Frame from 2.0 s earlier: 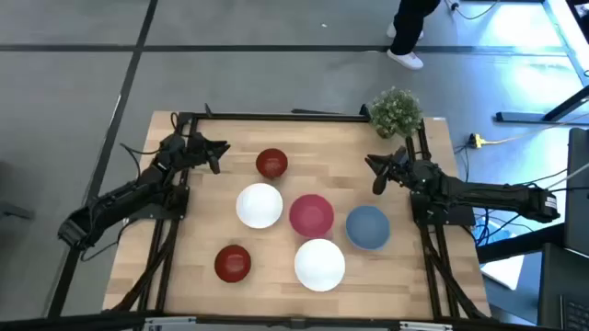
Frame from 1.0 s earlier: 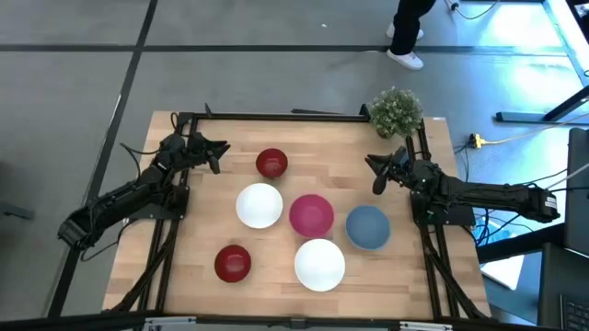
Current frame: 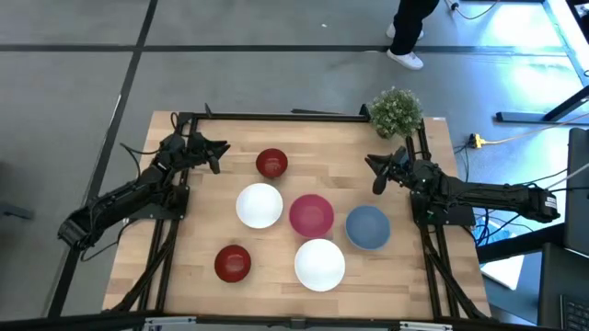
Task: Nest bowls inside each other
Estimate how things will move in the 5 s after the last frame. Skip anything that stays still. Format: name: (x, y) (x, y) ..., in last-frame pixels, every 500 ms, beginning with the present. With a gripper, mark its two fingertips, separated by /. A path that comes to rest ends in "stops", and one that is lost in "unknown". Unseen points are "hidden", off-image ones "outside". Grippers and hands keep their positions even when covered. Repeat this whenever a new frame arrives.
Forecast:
robot's right gripper: (365, 159)/(367, 156) (361, 164)/(362, 160) (358, 177)/(357, 172) (327, 201)/(326, 196) (295, 212)/(294, 207) (277, 205)/(276, 200) (269, 195)/(269, 191) (271, 189)/(272, 175) (271, 194)/(273, 179) (271, 190)/(276, 177) (274, 197)/(280, 185)

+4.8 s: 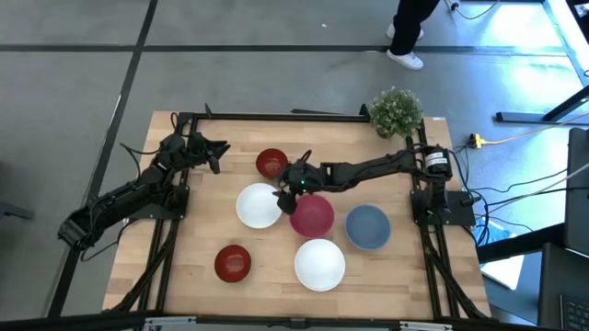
white bowl: (259, 205) (259, 205) (259, 205) (259, 205) (257, 206) (256, 212) (259, 214) (264, 211) (275, 213) (298, 221) (317, 233)
robot's right gripper: (274, 194)/(279, 182) (276, 197)/(283, 187) (273, 197)/(279, 188) (273, 198)/(279, 189) (274, 200)/(279, 193) (272, 203)/(275, 198) (273, 199)/(273, 199) (267, 185)/(267, 185) (278, 189)/(279, 189) (299, 191)/(299, 191) (325, 214)/(325, 214)

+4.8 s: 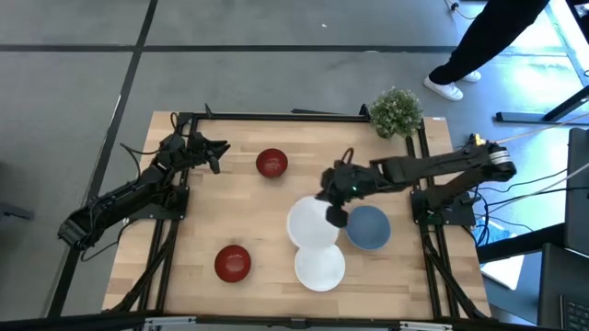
white bowl: (313, 222) (324, 249) (330, 266) (325, 268) (322, 267) stops
robot's right gripper: (317, 200)/(317, 200) (330, 226)/(330, 226) (328, 243)/(328, 243) (324, 240)/(324, 240) (319, 239)/(319, 239) (320, 238)/(320, 238) (320, 241)/(320, 239) (315, 241)/(316, 238) (313, 237)/(314, 234) stops

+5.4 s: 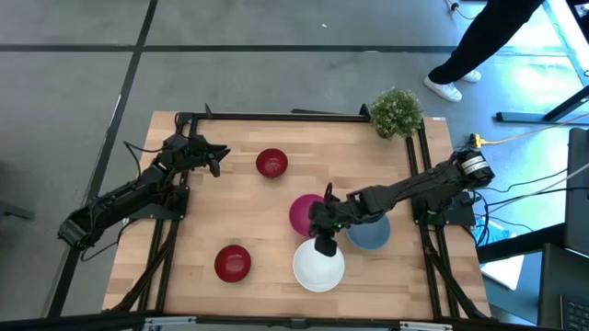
robot's right gripper: (311, 233)/(312, 230) (311, 233)/(311, 230) (310, 233)/(311, 230) (310, 233)/(311, 230) (310, 232)/(310, 229) (299, 215)/(299, 212) (303, 199)/(304, 196) (319, 193)/(320, 190) (322, 206)/(323, 203) stops

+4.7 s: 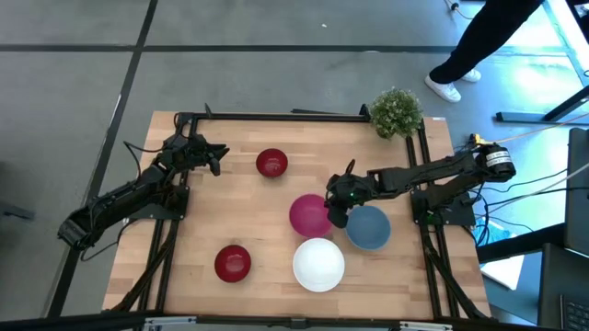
robot's right gripper: (325, 207)/(326, 204) (324, 207)/(325, 205) (326, 207)/(327, 205) (326, 207)/(327, 207) (327, 207)/(327, 207) (318, 202)/(319, 200) (323, 199)/(326, 193) (322, 199)/(327, 191) (322, 206)/(326, 198) (324, 202)/(324, 202) (316, 191)/(316, 190)

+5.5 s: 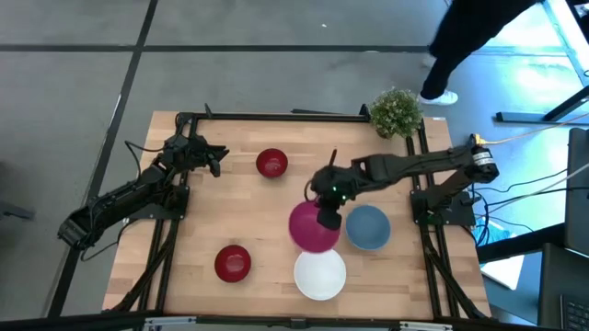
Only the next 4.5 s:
pink bowl: (314, 226) (318, 259) (321, 274) stops
robot's right gripper: (316, 207)/(316, 207) (321, 237)/(321, 236) (327, 252)/(327, 252) (328, 248)/(328, 248) (324, 250)/(326, 244) (325, 238)/(328, 229) (351, 197)/(356, 189) (374, 184)/(379, 177) (370, 202)/(373, 196) (370, 201)/(373, 195)

